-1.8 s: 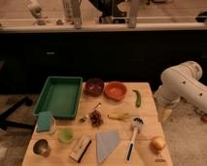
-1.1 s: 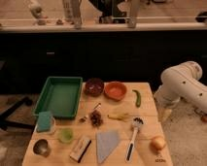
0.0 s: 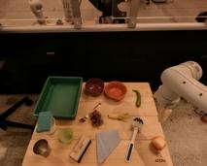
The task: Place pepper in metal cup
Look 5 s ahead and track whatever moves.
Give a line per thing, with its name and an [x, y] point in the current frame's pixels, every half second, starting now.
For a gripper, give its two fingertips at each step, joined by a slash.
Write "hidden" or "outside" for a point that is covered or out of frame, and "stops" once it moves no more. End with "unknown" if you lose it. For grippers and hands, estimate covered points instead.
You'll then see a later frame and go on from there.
robot's right gripper: [160, 120]/[154, 96] [160, 120]/[154, 96] [162, 121]/[153, 97] [160, 117]/[146, 96] [158, 113]/[138, 96] [158, 113]/[138, 96] [156, 110]/[135, 97] [152, 104]/[130, 94] [149, 98]/[129, 90] [150, 99]/[130, 91] [151, 101]/[131, 95]

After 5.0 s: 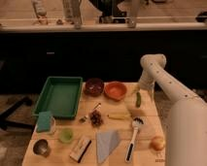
robot's right gripper: [151, 101]/[131, 95] [150, 102]/[130, 98] [150, 102]/[131, 98] [150, 102]/[130, 98] [149, 103]/[130, 100] [146, 104]/[134, 101] [141, 102]/[139, 102] stops

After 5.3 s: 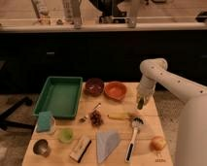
green chili pepper: [141, 100] [140, 103] [140, 103] [135, 107] [131, 111] [127, 115] [125, 117] [124, 119] [119, 124] [110, 130] [106, 134]
robot's right gripper: [140, 103]/[139, 103] [139, 106]/[138, 105] [139, 105]/[137, 105] [137, 107]/[136, 106] [133, 109]/[131, 108] [126, 116]/[125, 115] [123, 120]/[122, 119] [123, 120]/[122, 119] [118, 124]/[117, 123] [110, 131]/[109, 130] [102, 136]/[101, 135]

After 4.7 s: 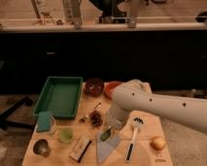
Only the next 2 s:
green chili pepper: [107, 133] [104, 135] [102, 137] [92, 145] [82, 153]
robot's right gripper: [108, 133]/[106, 132] [101, 137]/[100, 136] [101, 137]/[100, 136] [90, 148]/[89, 147] [83, 155]/[81, 153]

